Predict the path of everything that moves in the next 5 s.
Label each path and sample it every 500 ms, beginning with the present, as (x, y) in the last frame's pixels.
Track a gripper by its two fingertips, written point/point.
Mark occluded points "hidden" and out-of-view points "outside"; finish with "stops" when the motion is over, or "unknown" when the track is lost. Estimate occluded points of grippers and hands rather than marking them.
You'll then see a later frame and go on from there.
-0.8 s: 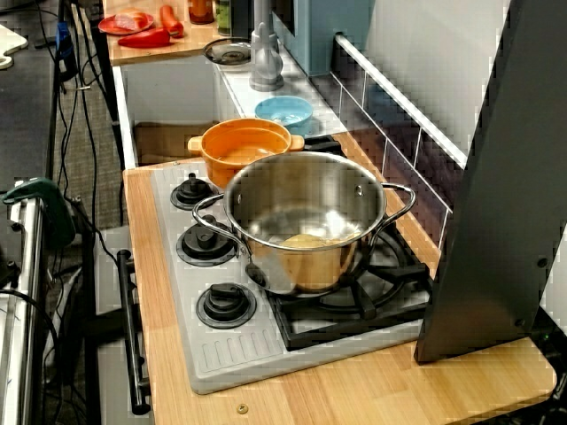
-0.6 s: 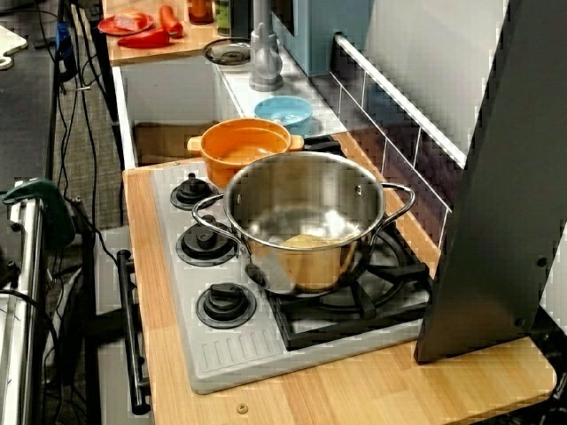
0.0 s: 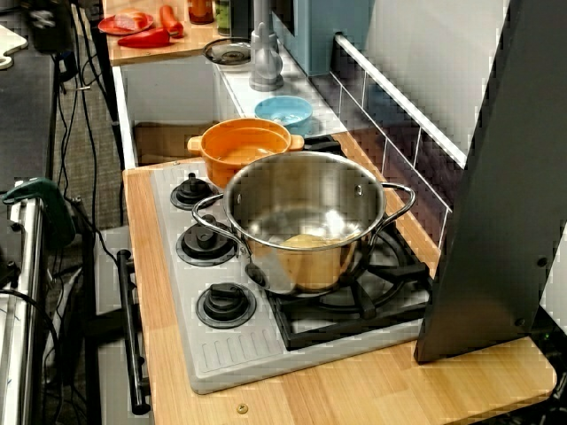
black robot gripper: (51, 52)/(58, 33) (94, 58)/(96, 37) (95, 61)/(96, 39) (95, 64)/(96, 41) (100, 72)/(108, 47) (111, 86)/(137, 57) (122, 100)/(166, 68) (141, 102)/(181, 71) (159, 104)/(197, 73) (177, 107)/(212, 76) (189, 128)/(221, 96)

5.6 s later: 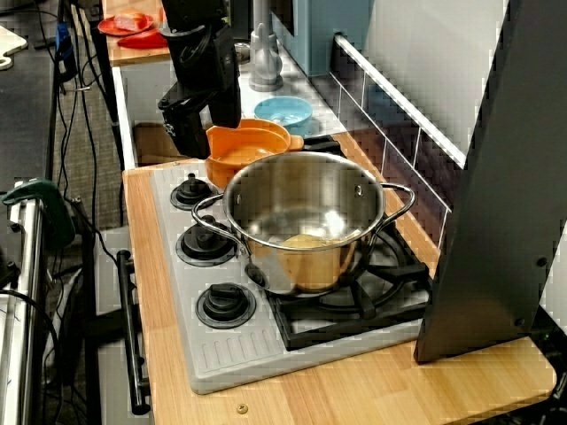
orange pot: (246, 154) (246, 154) (246, 154) (246, 154) (246, 154) (243, 154) (226, 146) (210, 126) (196, 107) (183, 90) (170, 73)
black robot gripper: (202, 158)/(230, 127) (200, 162)/(228, 131) (197, 175)/(225, 145) (197, 181)/(224, 152) (199, 186)/(224, 157) (202, 189)/(222, 163) (201, 172)/(209, 158) (188, 145)/(195, 131) (177, 121)/(183, 107) (169, 102)/(173, 89) (160, 82)/(163, 72)

